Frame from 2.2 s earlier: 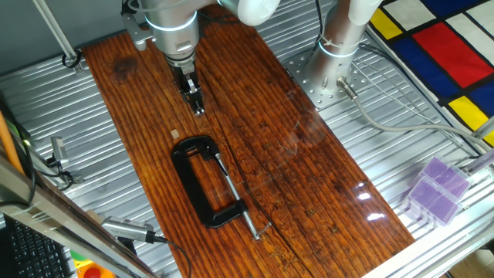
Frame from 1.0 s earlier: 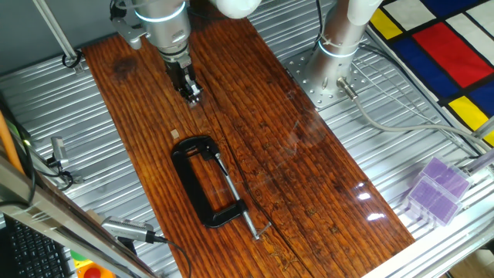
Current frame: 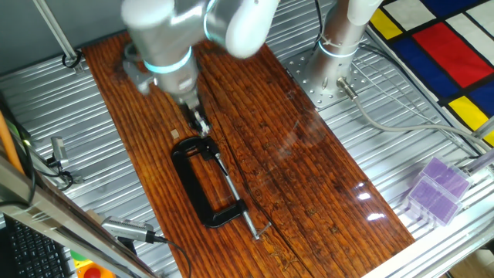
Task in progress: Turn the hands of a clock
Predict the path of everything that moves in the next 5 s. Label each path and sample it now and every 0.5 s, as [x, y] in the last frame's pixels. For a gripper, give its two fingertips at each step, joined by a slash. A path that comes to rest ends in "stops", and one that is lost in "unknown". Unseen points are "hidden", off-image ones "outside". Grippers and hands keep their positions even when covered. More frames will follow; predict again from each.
gripper: [204, 136]/[204, 136] [207, 142]/[207, 142] [207, 142]/[207, 142] [207, 141]/[207, 141] [207, 141]/[207, 141] [214, 148]/[214, 148] [225, 160]/[225, 160] [227, 164]/[227, 164] [228, 167]/[228, 167] stops

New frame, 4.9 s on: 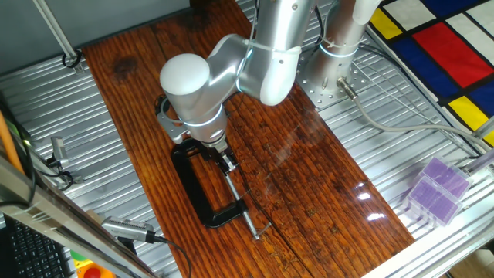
gripper: [228, 169]/[228, 169] [227, 170]/[227, 170] [226, 170]/[226, 170] [224, 171]/[224, 171] [223, 170]/[223, 170] [223, 171]/[223, 171] [222, 172]/[222, 172] [221, 173]/[221, 173] [221, 173]/[221, 173] [219, 172]/[219, 172] [217, 172]/[217, 172]

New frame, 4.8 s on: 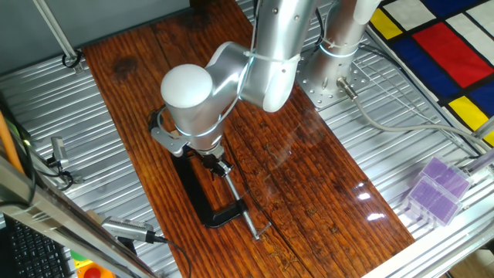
black clock hand: [211, 163] [208, 163] [206, 164] [204, 163] [202, 162] [200, 162] [198, 161] [197, 160] stops
gripper: [218, 172]/[218, 172] [214, 171]/[214, 171] [211, 170]/[211, 170] [208, 169]/[208, 169] [205, 167]/[205, 167] [202, 165]/[202, 165] [201, 164]/[201, 164] [200, 162]/[200, 162] [198, 160]/[198, 160] stops

